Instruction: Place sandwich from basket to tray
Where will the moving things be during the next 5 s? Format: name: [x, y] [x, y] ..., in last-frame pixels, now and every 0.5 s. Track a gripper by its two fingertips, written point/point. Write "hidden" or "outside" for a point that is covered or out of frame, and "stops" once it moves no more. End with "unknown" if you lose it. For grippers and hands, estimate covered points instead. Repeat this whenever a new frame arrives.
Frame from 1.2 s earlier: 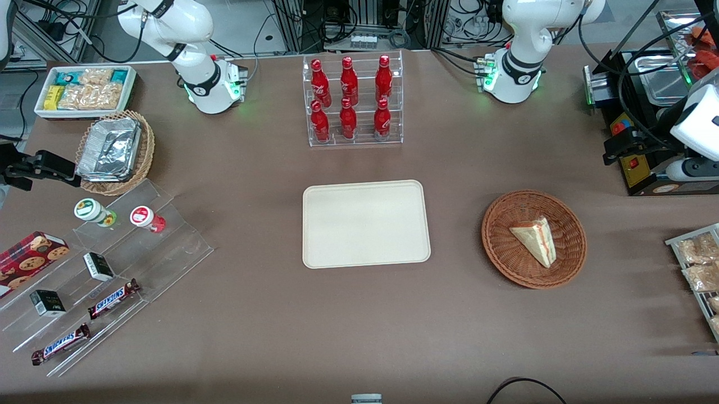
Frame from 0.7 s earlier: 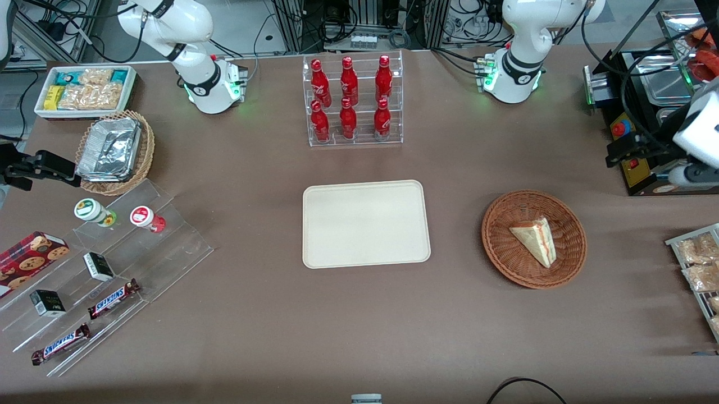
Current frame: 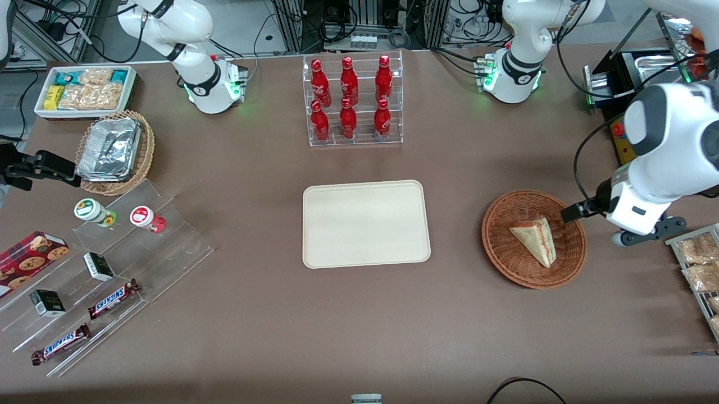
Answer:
triangular sandwich: [537, 240] [537, 240] [537, 240] [537, 240] [539, 242] [494, 240] [436, 238] [388, 230] [361, 222] stops
gripper: [566, 218]/[600, 207] [545, 229]/[572, 213] [529, 238]/[554, 223] [525, 237]/[549, 223] [533, 234]/[542, 229] [521, 226]/[527, 224] [431, 215]/[436, 215] [380, 215]/[385, 215] [359, 210]/[364, 210] [351, 211]/[369, 211] [371, 209]/[406, 203]

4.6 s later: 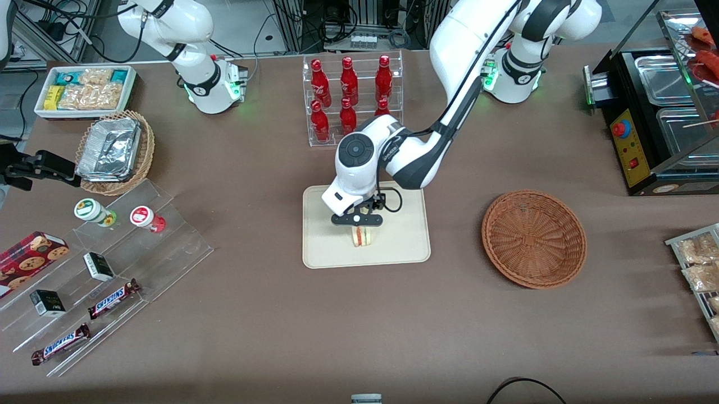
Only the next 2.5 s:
gripper: [348, 211]/[371, 211] [385, 208]/[422, 200] [480, 181]/[522, 170] [552, 168]/[599, 161] [594, 155]/[642, 152] [599, 158]/[645, 155]

